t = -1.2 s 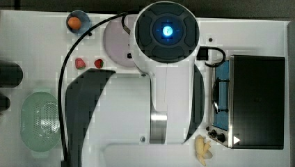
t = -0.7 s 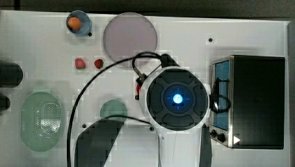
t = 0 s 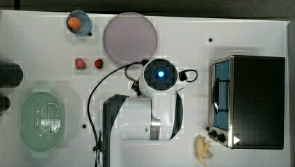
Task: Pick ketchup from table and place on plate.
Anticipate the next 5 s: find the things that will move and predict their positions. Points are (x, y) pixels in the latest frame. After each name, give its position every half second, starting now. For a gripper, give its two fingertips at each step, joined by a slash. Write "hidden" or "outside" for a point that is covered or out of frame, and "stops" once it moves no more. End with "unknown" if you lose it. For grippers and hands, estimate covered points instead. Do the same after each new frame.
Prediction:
red ketchup bottle: (142, 93) (142, 93) (142, 93) (142, 93) (142, 92) hidden hidden hidden hidden (135, 48) (135, 49)
gripper: (163, 100)/(142, 90) (162, 100)/(141, 99) (158, 100)/(139, 102) (156, 106)/(142, 108) (153, 101)/(139, 103) (153, 85)/(137, 87) (147, 53)/(128, 55) (145, 43)/(128, 44) (142, 46)/(129, 46) (144, 46)/(126, 47) (144, 46)/(125, 46)

